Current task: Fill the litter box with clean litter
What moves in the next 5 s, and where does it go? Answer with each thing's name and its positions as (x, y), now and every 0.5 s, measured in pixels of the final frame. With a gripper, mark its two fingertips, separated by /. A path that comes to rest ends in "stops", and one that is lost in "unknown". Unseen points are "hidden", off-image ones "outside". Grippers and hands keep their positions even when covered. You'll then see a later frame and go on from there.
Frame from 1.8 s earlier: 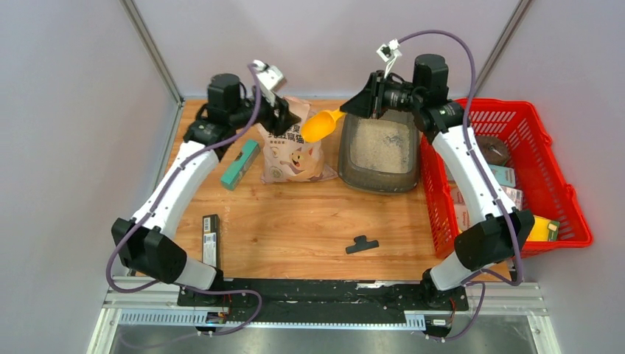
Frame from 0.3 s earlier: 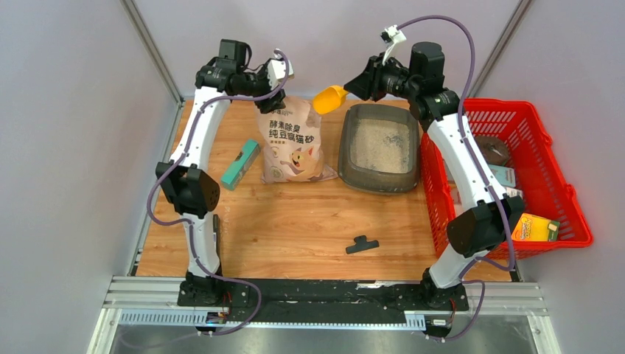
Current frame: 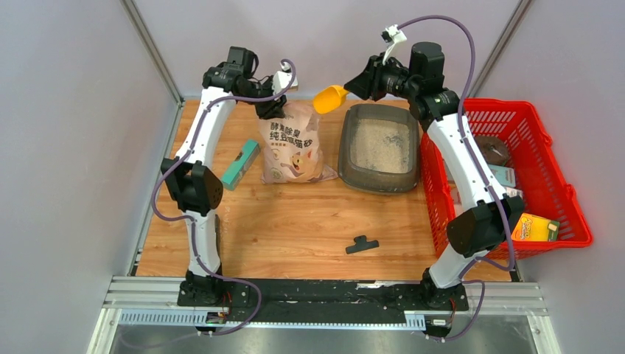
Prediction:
yellow scoop: (333, 98) (331, 108) (323, 126) (321, 132) (320, 138) (320, 145) (318, 149) (313, 150) (305, 153) (309, 152) (322, 147)
pink cat litter bag: (294, 144) (294, 153) (291, 158) (292, 158) (295, 158) (297, 158) (298, 160) (295, 165) (290, 168) (294, 168) (301, 167)
robot's left gripper: (285, 110)/(286, 116) (283, 129)/(283, 129) (278, 136)/(278, 136) (280, 136)/(280, 136) (281, 134)/(281, 134) (284, 132)/(284, 132) (288, 133)/(288, 133) (287, 141)/(287, 141) (286, 144)/(286, 144) (289, 143)/(289, 143) (291, 140)/(291, 140)
robot's right gripper: (346, 86)/(350, 84) (343, 93)/(348, 92) (333, 110)/(338, 109) (325, 118)/(331, 116) (314, 131)/(320, 129) (318, 136)/(324, 135) (317, 139)/(323, 138) (312, 140)/(317, 140) (306, 149)/(310, 150) (313, 141)/(316, 143) (334, 129)/(336, 132)

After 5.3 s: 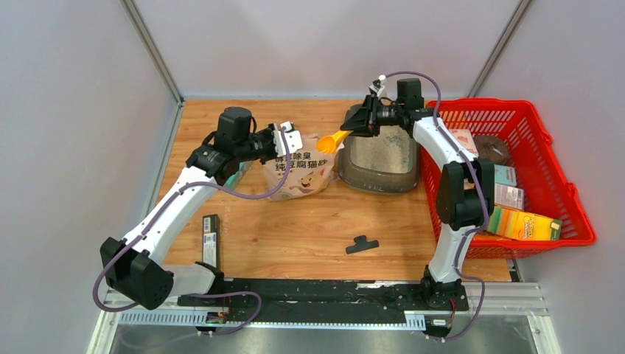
yellow scoop: (330, 143) (333, 140) (337, 137) (341, 135) (344, 134) (349, 130) (356, 125) (378, 117) (407, 107) (416, 110) (415, 115)
robot's right gripper: (342, 128)/(344, 131) (347, 124)/(349, 128) (348, 121)/(350, 125) (355, 118)/(356, 122) (363, 116)/(363, 120) (371, 113)/(372, 117) (376, 110)/(376, 114) (393, 105)/(393, 109) (434, 96)/(433, 100) (440, 97)/(442, 100) (432, 109)/(435, 111)

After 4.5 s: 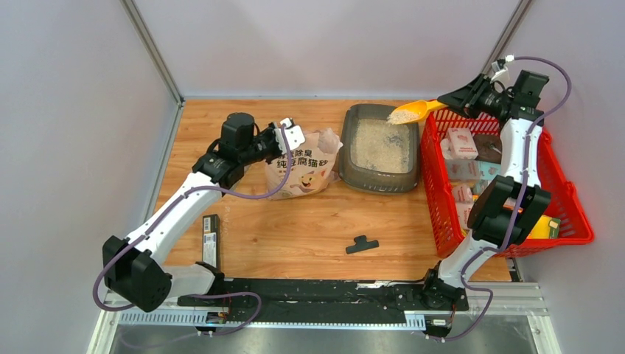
yellow scoop: (415, 111) (415, 115) (415, 119) (396, 106) (339, 127) (332, 137) (327, 146) (326, 151) (321, 152) (311, 151) (315, 147)
robot's right gripper: (440, 98)/(441, 101) (432, 109)/(434, 112) (435, 105)/(438, 107) (409, 91)/(413, 90) (351, 113)/(354, 110) (332, 133)/(336, 130) (324, 138)/(329, 136) (319, 145)/(324, 143) (316, 142)/(321, 141) (312, 142)/(315, 143) (318, 135)/(320, 138)

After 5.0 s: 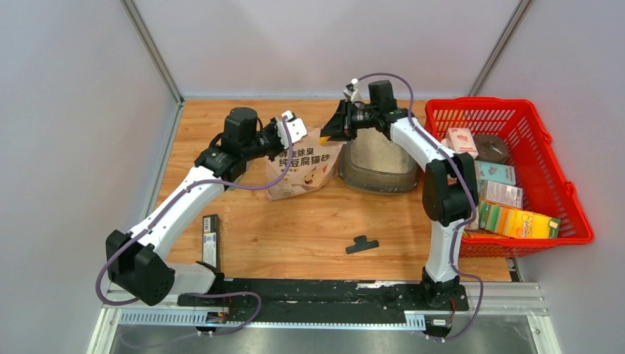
yellow scoop: (315, 147) (328, 142) (341, 136) (349, 134) (354, 133) (367, 125) (404, 104) (428, 96) (436, 93) (439, 90) (434, 90)
robot's right gripper: (319, 134)/(321, 137) (345, 122)/(347, 125) (355, 121)/(356, 125) (365, 123)/(366, 127) (378, 117)/(378, 121) (383, 115)/(383, 119) (426, 93)/(426, 97) (458, 86)/(458, 89) (459, 85)/(460, 88) (467, 77)/(470, 80) (457, 77)/(461, 79)

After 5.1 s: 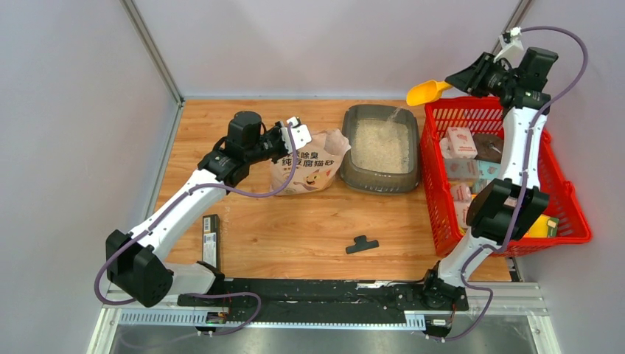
yellow scoop: (429, 92) (375, 107) (343, 135) (337, 142) (333, 147) (331, 150) (324, 152) (322, 151) (336, 139) (344, 139) (347, 135)
robot's right gripper: (447, 79)/(451, 81) (388, 92)/(393, 90) (349, 119)/(353, 116) (329, 136)/(334, 134) (325, 140)/(331, 139) (324, 144)/(329, 143) (311, 145)/(316, 145) (315, 141)/(317, 143) (342, 124)/(344, 127) (357, 123)/(358, 126) (364, 117)/(365, 121)

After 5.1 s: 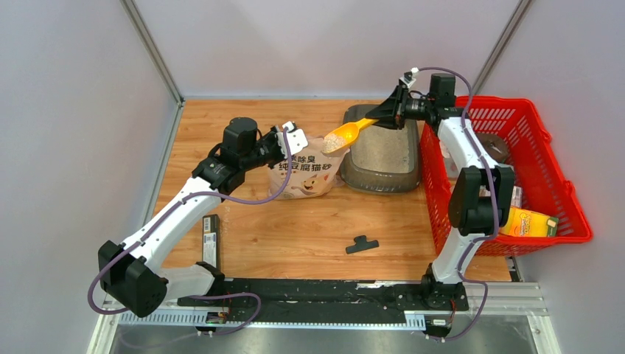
yellow scoop: (348, 135) (356, 129) (388, 109) (424, 91) (416, 96) (411, 90) (405, 106) (397, 111) (353, 133) (338, 143) (331, 149)
robot's right gripper: (367, 116)/(367, 120) (377, 111)/(378, 115) (420, 92)/(420, 96) (450, 80)/(451, 83) (437, 83)/(439, 86) (429, 75)/(432, 77) (412, 95)/(417, 94) (408, 97)/(413, 96) (361, 121)/(365, 118) (345, 119)/(349, 115) (330, 141)/(335, 139)

